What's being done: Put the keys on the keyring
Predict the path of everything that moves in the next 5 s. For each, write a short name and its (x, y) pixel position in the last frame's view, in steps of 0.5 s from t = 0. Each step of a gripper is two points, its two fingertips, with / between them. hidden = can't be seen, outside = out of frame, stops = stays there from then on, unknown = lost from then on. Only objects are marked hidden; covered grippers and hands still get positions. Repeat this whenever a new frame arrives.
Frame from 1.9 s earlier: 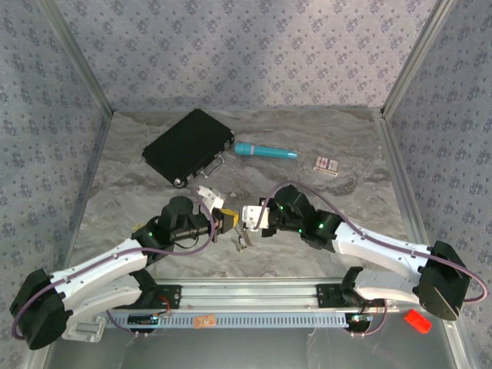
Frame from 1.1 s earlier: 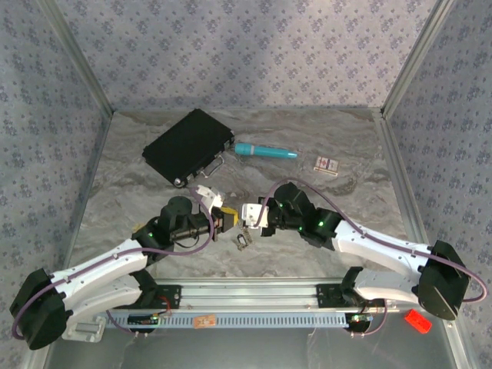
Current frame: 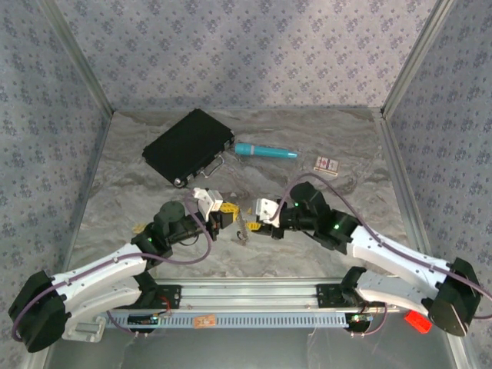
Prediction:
keyring with chain and clasp: (242, 229) (240, 228) (237, 232) (238, 236) stops
robot's left gripper: (238, 209)/(238, 209) (234, 211)/(234, 211) (229, 217)/(229, 217) (230, 219)/(230, 219) (231, 219)/(231, 219) (233, 217)/(233, 218) (236, 222)/(236, 222) (234, 219)/(234, 219) stops
robot's right gripper: (247, 224)/(249, 214) (265, 204)/(271, 197) (236, 212)/(238, 205) (234, 218)/(234, 212) (234, 219)/(234, 219) (236, 219)/(236, 219) (239, 223)/(239, 222) (253, 206)/(258, 197) (288, 206)/(295, 205) (275, 226)/(284, 225) (274, 226)/(281, 226)

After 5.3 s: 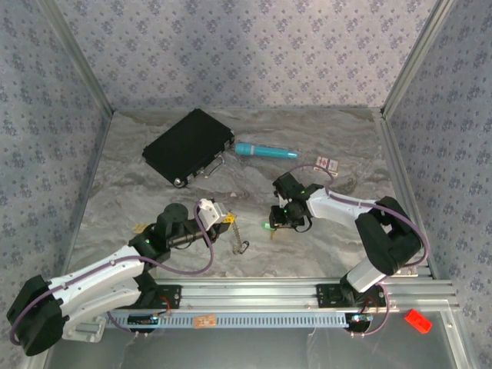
key with green tag: (271, 228) (270, 228) (271, 228) (270, 227) (269, 227) (268, 226) (268, 226) (266, 224) (260, 213) (250, 207) (245, 214)
robot's right gripper: (274, 225)/(280, 225) (274, 224)/(277, 224) (275, 222)/(276, 222) (275, 221)/(275, 221) (271, 221)/(274, 220) (271, 219)/(272, 219) (271, 219)/(272, 219) (271, 217)/(271, 216) (263, 206)/(263, 206) (249, 212)/(249, 212) (241, 219)/(241, 218)

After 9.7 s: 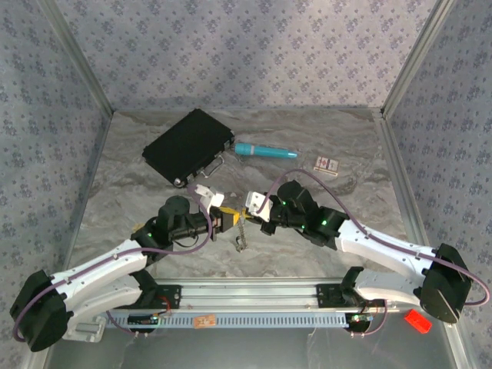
key with green tag: (244, 214) (244, 215) (243, 217) (243, 222) (243, 227) stops
robot's left gripper: (238, 214)/(238, 214) (238, 215)/(238, 215) (239, 216)/(239, 216) (238, 213)/(238, 213) (235, 217)/(235, 217) (238, 221)/(238, 221) stops
robot's right gripper: (244, 212)/(244, 212) (243, 215)/(243, 215) (242, 220)/(242, 220) (240, 230)/(242, 218) (249, 220)/(251, 209) (241, 223)/(242, 217) (240, 223)/(240, 222) (244, 223)/(244, 223) (242, 225)/(242, 225) (245, 224)/(246, 215) (240, 223)/(240, 219)

